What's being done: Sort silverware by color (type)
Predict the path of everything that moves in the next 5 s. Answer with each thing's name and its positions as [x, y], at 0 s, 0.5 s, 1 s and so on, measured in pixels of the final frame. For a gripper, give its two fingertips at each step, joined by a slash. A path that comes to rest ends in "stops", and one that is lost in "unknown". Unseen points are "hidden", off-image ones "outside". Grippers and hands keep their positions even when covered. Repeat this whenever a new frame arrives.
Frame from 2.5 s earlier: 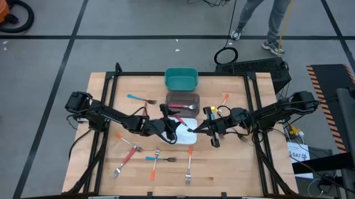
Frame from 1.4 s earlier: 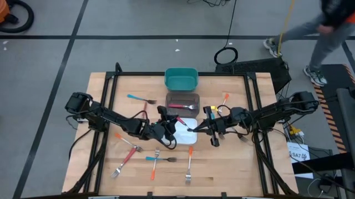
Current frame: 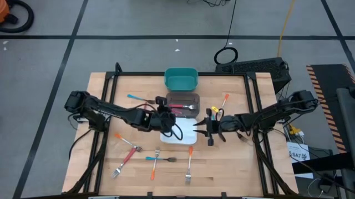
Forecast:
pink-handled fork: [179, 113] [180, 106] [184, 105] hidden hidden hidden hidden hidden [181, 100] stops
robot's left gripper: [172, 107]/[172, 108] [171, 101]/[171, 102] [172, 100]/[172, 101] [170, 95]/[170, 97] [169, 97]/[169, 99] [169, 95]/[168, 96] [169, 93]/[169, 98] [177, 93]/[177, 100] [169, 94]/[170, 102] [163, 109]/[164, 116] [139, 108]/[143, 114]
robot's right gripper: [193, 130]/[193, 126] [196, 137]/[196, 133] [198, 141]/[198, 137] [199, 141]/[199, 137] [201, 143]/[200, 138] [201, 143]/[200, 138] [201, 143]/[200, 138] [201, 143]/[200, 138] [203, 141]/[203, 136] [205, 139]/[205, 135] [204, 136]/[203, 131]

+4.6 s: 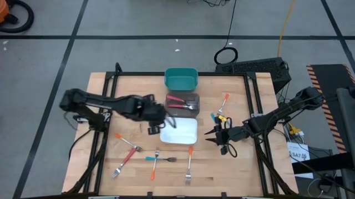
pink-handled fork: [143, 117] [143, 117] [143, 117] [143, 117] [143, 116] [141, 116] [140, 116] hidden [163, 112] [171, 115] [181, 120]
robot's left gripper: [159, 110]/[160, 117] [138, 109]/[142, 114] [141, 106]/[146, 109] [140, 108]/[146, 112] [144, 110]/[147, 111] [146, 110]/[147, 111] [148, 111]/[149, 111] [155, 109]/[156, 109] [164, 108]/[165, 108] [175, 111]/[176, 112] [188, 117]/[189, 118]
robot's right gripper: [205, 138]/[204, 134] [204, 136]/[203, 132] [203, 135]/[203, 131] [201, 137]/[201, 132] [201, 137]/[201, 132] [200, 137]/[200, 132] [199, 137]/[199, 133] [198, 137]/[198, 133] [197, 139]/[197, 134] [191, 141]/[191, 137] [191, 141]/[191, 137]

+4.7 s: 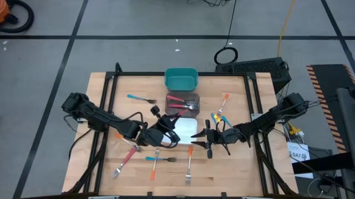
pink-handled fork: [176, 117] [185, 122] [190, 128] [195, 132] [196, 133] [196, 136] [201, 134] [201, 131] stops
robot's left gripper: [180, 113]/[181, 114] [190, 118]/[190, 119] [196, 125]/[197, 126] [202, 129]/[202, 130] [202, 131]/[203, 132] [203, 134]/[203, 136] [200, 130]/[201, 133] [194, 125]/[195, 128] [186, 121]/[187, 124] [183, 128]/[184, 132] [186, 121]/[189, 131]
robot's right gripper: [191, 141]/[191, 137] [191, 141]/[191, 137] [190, 141]/[190, 136] [189, 140]/[190, 131] [189, 138]/[189, 132] [189, 136]/[189, 135] [193, 132]/[193, 131] [199, 128]/[199, 128] stops

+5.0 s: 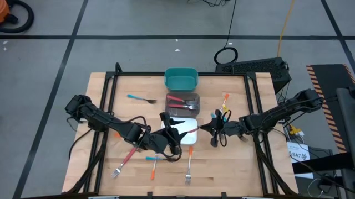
pink-handled fork: [200, 128] [200, 128] [200, 127] [199, 127] [198, 126] [192, 127] [188, 114] [183, 102] [178, 95] [180, 96] [181, 98]
robot's left gripper: [186, 121]/[189, 131] [189, 121]/[191, 132] [191, 126]/[192, 132] [193, 126]/[193, 130] [193, 126]/[193, 127] [191, 125]/[192, 127] [188, 116]/[188, 117] [185, 93]/[186, 94] [178, 94]/[178, 95] [172, 94]/[173, 95] [172, 95]/[173, 96]
robot's right gripper: [200, 127]/[200, 127] [200, 126]/[200, 126] [200, 126]/[200, 126] [200, 125]/[200, 125] [200, 125]/[200, 125] [204, 127]/[205, 123] [209, 126]/[210, 122] [210, 131]/[211, 126] [210, 132]/[211, 127] [210, 129]/[211, 124] [210, 129]/[211, 124]

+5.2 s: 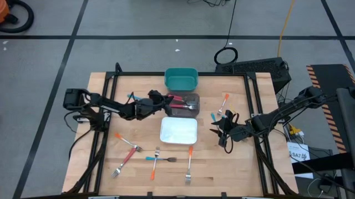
robot's left gripper: [173, 96]/[174, 96] [172, 96]/[173, 97] [172, 96]/[173, 97] [181, 99]/[182, 100] [179, 99]/[184, 103] [169, 104]/[173, 110] [158, 121]/[162, 127] [144, 136]/[149, 142] [132, 148]/[137, 152] [122, 155]/[128, 159] [123, 156]/[128, 160]
robot's right gripper: [210, 129]/[211, 124] [210, 128]/[211, 123] [210, 127]/[211, 122] [210, 127]/[211, 122] [210, 127]/[211, 122] [210, 127]/[211, 122] [210, 127]/[211, 122] [210, 130]/[211, 125] [206, 137]/[208, 132] [205, 139]/[206, 134] [205, 139]/[206, 134]

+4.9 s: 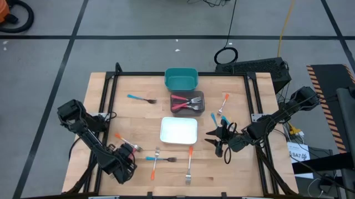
fork with thick pink handle: [124, 163] [124, 163] [126, 160] [140, 152] [154, 145] [181, 134] [197, 132] [199, 133] [201, 134] [203, 135] [207, 137]
robot's left gripper: [123, 156]/[128, 161] [127, 159]/[129, 160] [128, 158]/[130, 159] [139, 152]/[140, 154] [158, 140]/[159, 141] [187, 129]/[188, 131] [203, 127]/[204, 129] [205, 128]/[205, 130] [205, 128]/[206, 130] [205, 129]/[207, 132] [201, 130]/[203, 137]
robot's right gripper: [205, 139]/[206, 134] [205, 139]/[206, 134] [205, 139]/[206, 134] [205, 139]/[206, 134] [202, 141]/[203, 135] [197, 140]/[198, 135] [197, 145]/[199, 136] [197, 141]/[199, 132] [196, 138]/[199, 130] [198, 134]/[198, 133] [200, 138]/[200, 138]

